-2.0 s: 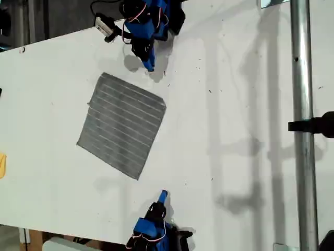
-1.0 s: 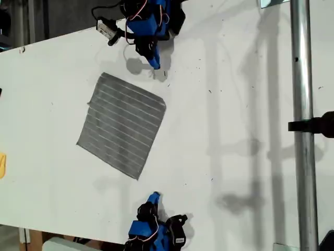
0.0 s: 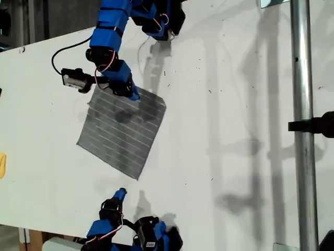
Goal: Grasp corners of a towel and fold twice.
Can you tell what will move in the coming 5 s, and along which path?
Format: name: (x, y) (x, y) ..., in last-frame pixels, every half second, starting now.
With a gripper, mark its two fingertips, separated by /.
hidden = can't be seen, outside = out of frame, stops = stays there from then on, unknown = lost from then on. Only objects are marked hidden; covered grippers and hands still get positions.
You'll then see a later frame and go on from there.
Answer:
robot's left gripper: (123, 186)/(123, 186) (124, 186)/(124, 187) (125, 187)/(125, 187) (126, 188)/(126, 188) (127, 188)/(127, 189) (128, 188)/(128, 188) (124, 178)/(122, 182) (131, 169)/(125, 180) (134, 166)/(129, 177) (139, 166)/(135, 175) (141, 163)/(141, 164)
robot's right gripper: (135, 94)/(135, 94) (135, 92)/(137, 102) (146, 95)/(151, 111) (154, 96)/(159, 111) (154, 95)/(158, 106) (154, 96)/(154, 96) (155, 97)/(155, 97) stops

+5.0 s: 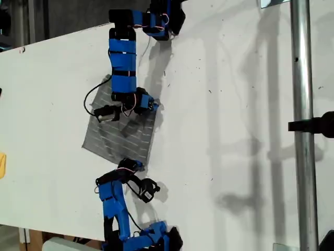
gray striped towel: (122, 125) (134, 128) (145, 130) (139, 125) (133, 120) (130, 118) stops
robot's left gripper: (141, 163)/(141, 164) (160, 176)/(160, 177) (140, 171)/(140, 171) (115, 153)/(114, 153) (114, 154)/(114, 154) (123, 154)/(123, 155) (118, 159)/(116, 167) (107, 167)/(105, 177) (121, 180)/(119, 186) (154, 185)/(154, 185) (156, 185)/(156, 185)
robot's right gripper: (153, 99)/(153, 99) (179, 100)/(179, 100) (158, 86)/(158, 87) (125, 74)/(125, 74) (133, 77)/(133, 77) (146, 82)/(146, 82) (148, 83)/(148, 83) (145, 76)/(147, 89) (150, 56)/(145, 70) (157, 54)/(149, 72) (157, 64)/(148, 83)

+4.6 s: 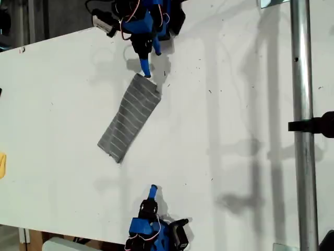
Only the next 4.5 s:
gray striped towel: (129, 119) (129, 119) (129, 120) (128, 120) (139, 99) (140, 95) (137, 103) (136, 105) stops
robot's left gripper: (155, 185)/(155, 185) (156, 185)/(156, 185) (156, 185)/(156, 185) (156, 185)/(156, 185) (157, 185)/(157, 185) (157, 185)/(157, 185) (157, 185)/(157, 185) (157, 185)/(157, 186) (159, 190)/(159, 191) (160, 190)/(159, 191)
robot's right gripper: (158, 53)/(150, 72) (155, 67)/(146, 85) (145, 77)/(139, 93) (137, 85)/(137, 85) (143, 50)/(143, 51) (137, 86)/(137, 86) (126, 105)/(122, 114) (106, 94)/(104, 98) (145, 63)/(145, 63) (154, 63)/(153, 65)

